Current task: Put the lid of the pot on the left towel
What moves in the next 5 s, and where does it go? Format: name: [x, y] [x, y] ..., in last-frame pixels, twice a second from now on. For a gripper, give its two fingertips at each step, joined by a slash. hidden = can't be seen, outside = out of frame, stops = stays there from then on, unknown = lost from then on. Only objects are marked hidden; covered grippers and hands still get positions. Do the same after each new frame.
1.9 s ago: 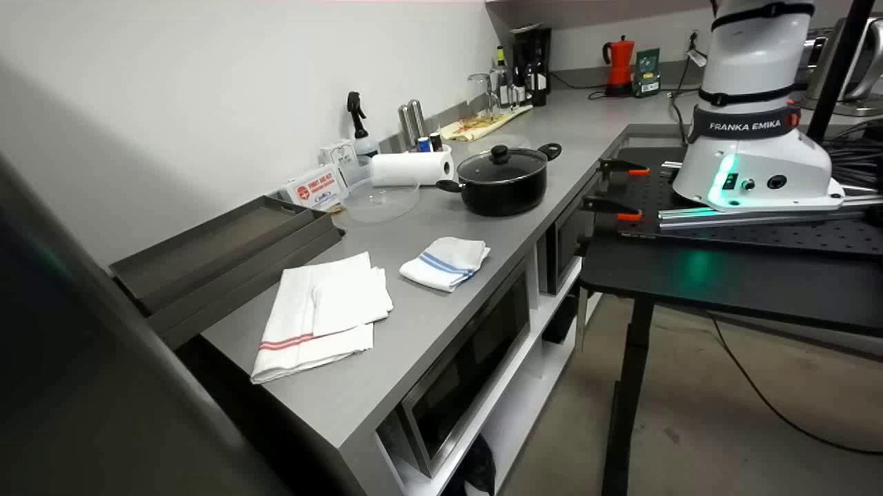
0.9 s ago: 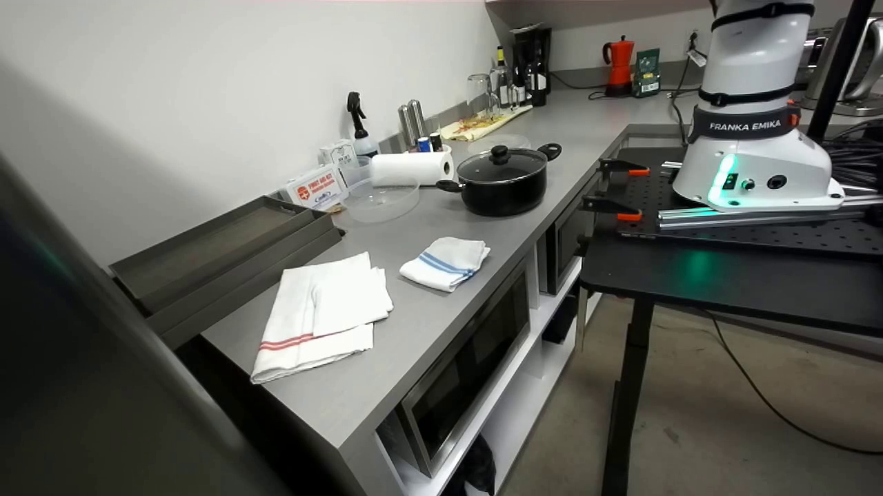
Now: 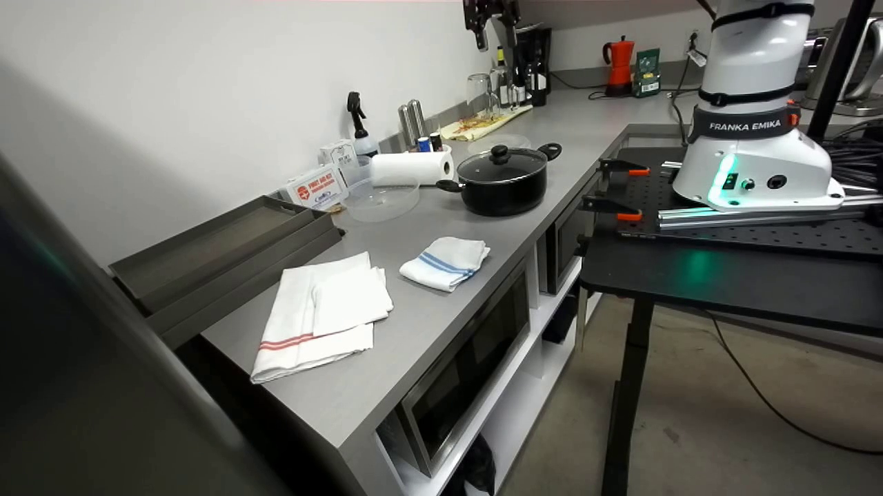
gripper: [512, 47]/[485, 53] [500, 75]/[473, 84] [497, 99]/[469, 110] [498, 116]/[470, 127] [498, 126]/[469, 135] [507, 133]/[478, 142] [513, 140]/[484, 148] [513, 143]/[483, 152] [514, 148]/[486, 156] [508, 152]/[492, 157] [508, 152]/[492, 157]

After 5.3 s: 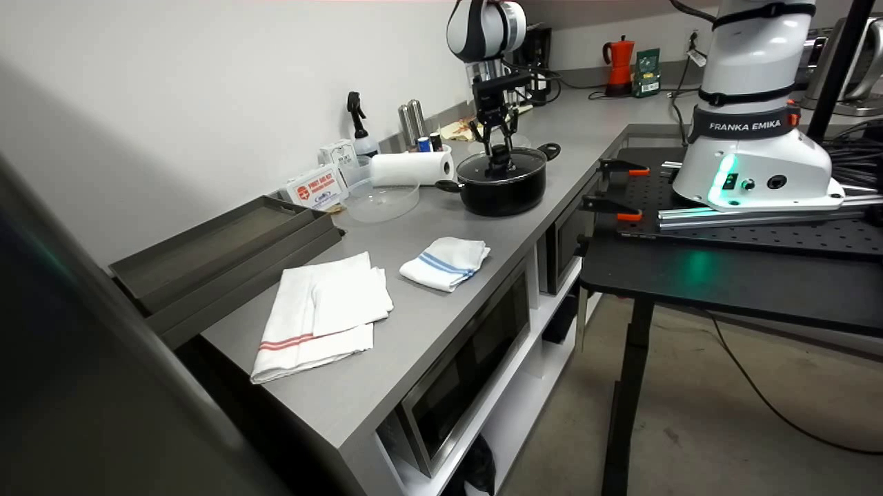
glass pot lid with black knob: [501, 165] [500, 153] [498, 140] [494, 133] [488, 127] [481, 122] [473, 128] [463, 141] [453, 155] [443, 171] [436, 187]
gripper: [508, 152]/[492, 157] [507, 143]/[491, 147] [506, 126]/[490, 130] [504, 115]/[488, 119] [498, 112]/[483, 117] [486, 105]/[473, 113] [478, 110]/[467, 120] [469, 117]/[459, 128] [454, 134]/[446, 146] [442, 152]/[437, 165] [434, 167]/[431, 182]

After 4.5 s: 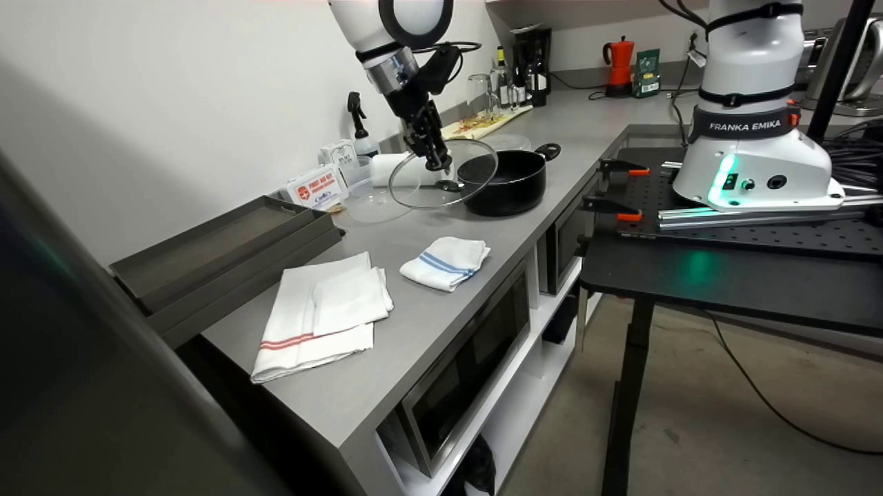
glass pot lid with black knob: [443, 172] [435, 188] [427, 204] [414, 218] [407, 231] [399, 246] [390, 260] [373, 271] [356, 281] [350, 286] [341, 286]
gripper: [442, 153]/[436, 166] [433, 168]/[431, 183] [422, 183]/[422, 198] [408, 196]/[410, 210] [401, 209]/[406, 222] [397, 225]/[404, 237] [383, 237]/[390, 248] [361, 248]/[366, 259] [353, 256]/[356, 269] [348, 263]/[350, 276] [338, 261]/[337, 274]

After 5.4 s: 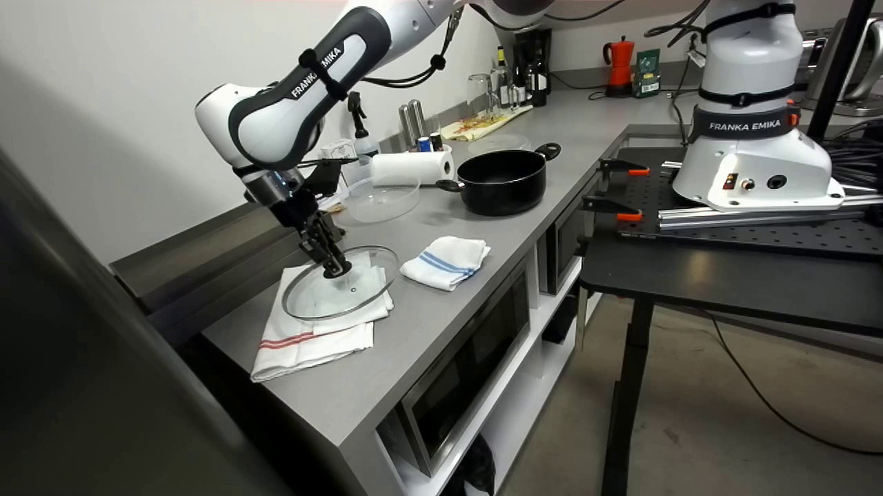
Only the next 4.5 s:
gripper: [341, 259]/[340, 270] [348, 261]/[346, 277] [338, 250]/[334, 272] [337, 219]/[332, 243] [352, 159]/[343, 184] [383, 131]/[373, 155] [406, 111]/[393, 132] [435, 96]/[419, 113] [474, 99]/[454, 112] [501, 107]/[479, 117]

